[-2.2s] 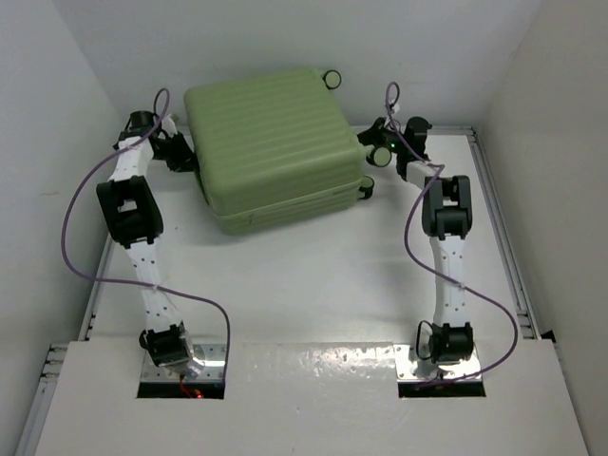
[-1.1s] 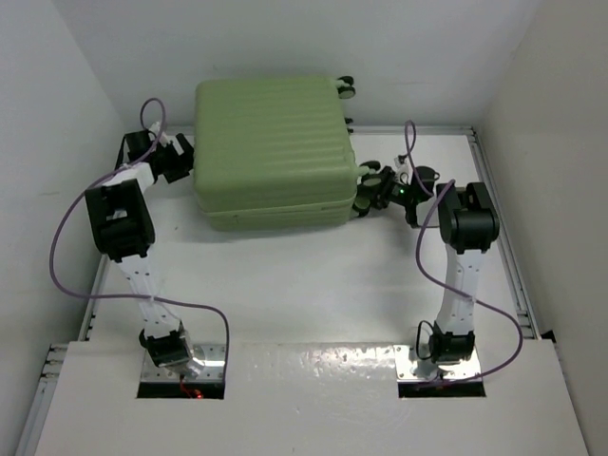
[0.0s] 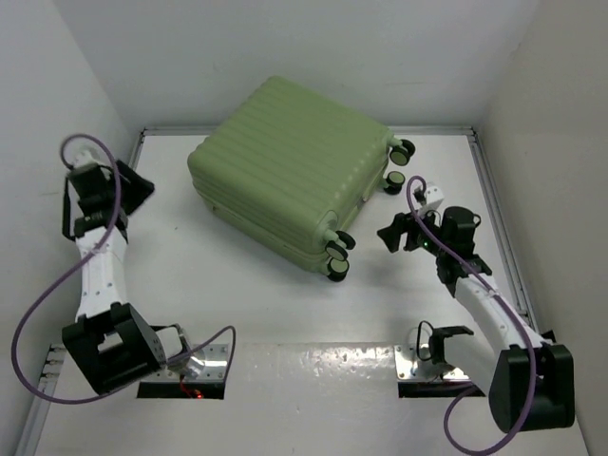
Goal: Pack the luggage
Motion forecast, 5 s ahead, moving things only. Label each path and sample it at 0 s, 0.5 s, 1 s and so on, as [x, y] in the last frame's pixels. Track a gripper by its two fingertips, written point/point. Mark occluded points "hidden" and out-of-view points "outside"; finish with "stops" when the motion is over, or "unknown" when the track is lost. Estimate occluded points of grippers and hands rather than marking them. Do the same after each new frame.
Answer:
green hard-shell suitcase: [294, 174] [298, 171] [302, 165] [297, 165] stops
robot's left gripper: [136, 197]/[151, 183] [207, 230]/[218, 219] [198, 192]/[216, 177] [194, 192]/[214, 178] [189, 199]/[212, 186] [190, 204]/[213, 191] [191, 204]/[213, 191] [191, 206]/[213, 193] [192, 207]/[214, 193] stops
robot's right gripper: [379, 230]/[398, 223] [437, 168]/[458, 173] [391, 159]/[402, 166] [384, 193]/[400, 203] [419, 196]/[446, 193] [397, 155]/[421, 144] [397, 155]/[420, 144] [397, 158]/[420, 146] [376, 177]/[395, 161] [385, 178]/[395, 169] [389, 177]/[400, 167]

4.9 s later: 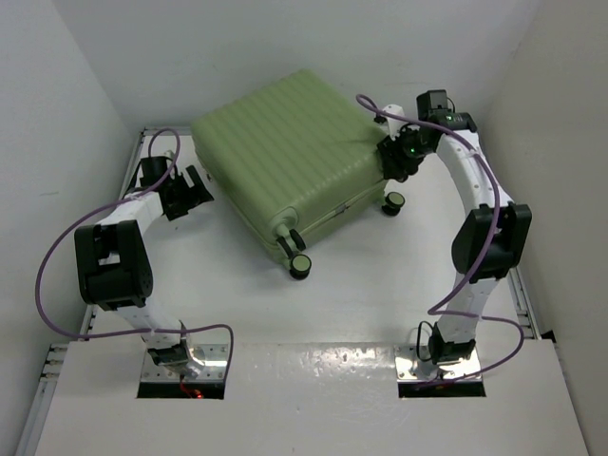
robot's left gripper: [188, 209]/[211, 197] [188, 209]/[211, 196] [186, 205]/[211, 192] [170, 195]/[193, 180] [165, 196]/[190, 181] [166, 198]/[190, 183] [166, 199]/[191, 184] [167, 200]/[192, 185] [171, 198]/[196, 185] [175, 209]/[200, 197] [198, 220]/[223, 209]
robot's right gripper: [388, 175]/[398, 165] [388, 176]/[398, 167] [386, 176]/[403, 162] [407, 165]/[427, 154] [361, 227]/[372, 224] [348, 213]/[362, 212] [360, 229]/[360, 229] [358, 229]/[373, 222] [346, 220]/[358, 212] [346, 211]/[346, 211] [333, 207]/[333, 207]

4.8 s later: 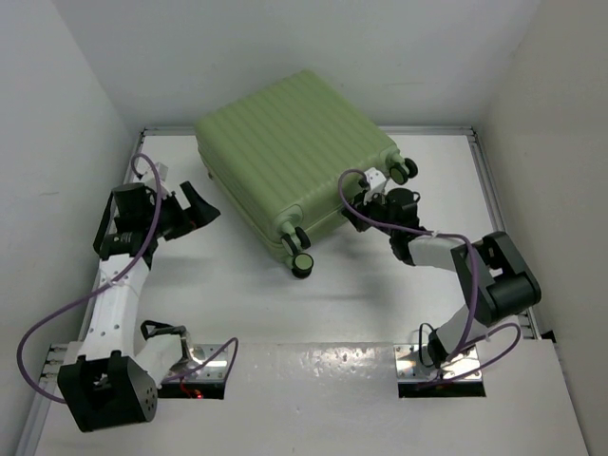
green hard-shell suitcase: [295, 165] [279, 157] [276, 156] [276, 156] [276, 156] [276, 154] [275, 153] [275, 152] [275, 151] [272, 150] [265, 148]
robot's left gripper: [192, 221]/[217, 210] [219, 212]/[244, 202] [237, 227]/[264, 216] [239, 228]/[266, 219] [244, 229]/[263, 222] [242, 226]/[258, 218] [242, 225]/[258, 217] [243, 224]/[258, 216] [242, 223]/[258, 215] [234, 220]/[248, 212] [212, 213]/[226, 204]
robot's right gripper: [342, 210]/[342, 210] [315, 210]/[315, 210] [314, 210]/[314, 210] [307, 215]/[314, 210] [308, 214]/[308, 214] [329, 204]/[331, 203] [310, 220]/[318, 213] [306, 209]/[309, 207] [312, 206]/[312, 206] [337, 201]/[337, 201] [358, 189]/[358, 189]

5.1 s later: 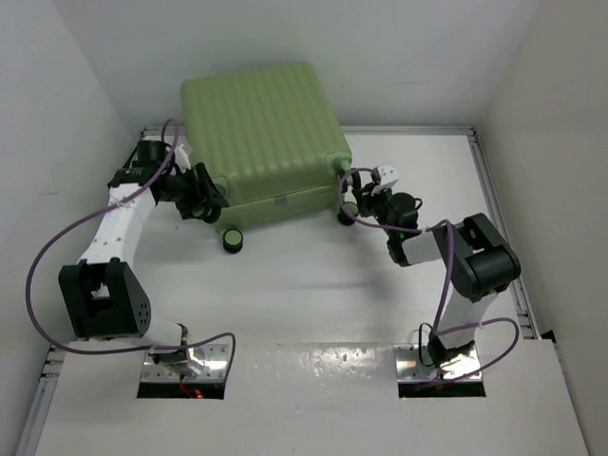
green hard-shell suitcase: [264, 147] [258, 145] [257, 144] [256, 143] [256, 143] [253, 146] [254, 151] [302, 175] [290, 168] [269, 157] [266, 155]
robot's left gripper: [210, 212]/[224, 203] [194, 209]/[210, 203] [195, 205]/[210, 201] [192, 200]/[218, 194] [174, 169]/[205, 171] [128, 104]/[152, 93] [179, 150]/[199, 145] [224, 146]/[243, 142] [113, 109]/[146, 109] [196, 191]/[215, 212] [212, 214]/[226, 235]
robot's right gripper: [358, 188]/[358, 188] [347, 163]/[347, 163] [331, 130]/[331, 130] [346, 152]/[355, 153] [345, 163]/[350, 167] [331, 189]/[336, 195] [321, 224]/[325, 229] [370, 231]/[377, 230] [324, 244]/[332, 237] [290, 244]/[298, 228] [338, 217]/[353, 211]

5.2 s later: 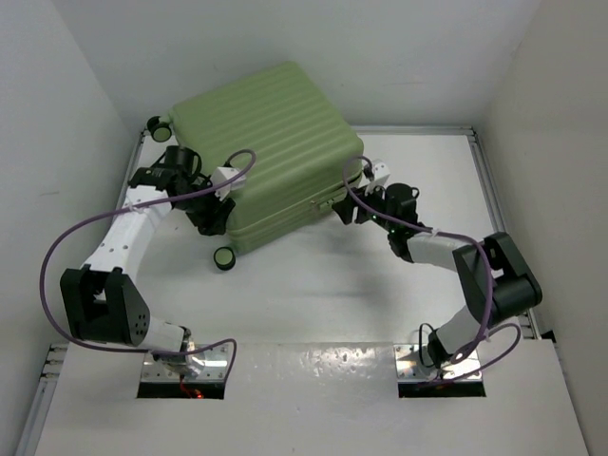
robot's right gripper: [334, 205]/[348, 198] [303, 218]/[318, 207] [316, 202]/[317, 202] [339, 195]/[339, 195] [331, 201]/[341, 195] [314, 212]/[319, 210] [309, 212]/[317, 209] [304, 203]/[310, 202] [303, 204]/[303, 204] [303, 209]/[315, 211] [302, 208]/[310, 208]

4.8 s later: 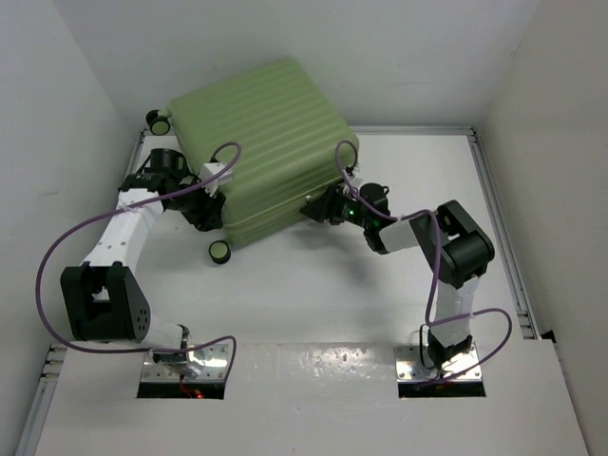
green hard-shell suitcase: [263, 151] [263, 151] [263, 151] [263, 151] [263, 151] [263, 151] [263, 151] [263, 151] [260, 150] [254, 147] [247, 144]
robot's left gripper: [210, 213]/[220, 224] [210, 213]/[220, 224] [210, 213]/[220, 224] [211, 214]/[221, 224] [210, 213]/[221, 223] [210, 212]/[221, 222] [210, 212]/[221, 222] [211, 212]/[221, 222] [207, 213]/[218, 223] [187, 214]/[200, 221] [163, 209]/[177, 214]
robot's right gripper: [303, 209]/[313, 209] [304, 204]/[307, 204] [323, 199]/[323, 199] [339, 205]/[348, 207] [309, 209]/[320, 203] [304, 208]/[322, 198] [319, 199]/[319, 199] [337, 194]/[337, 194] [348, 189]/[348, 189] [353, 169]/[353, 169] [333, 149]/[333, 149]

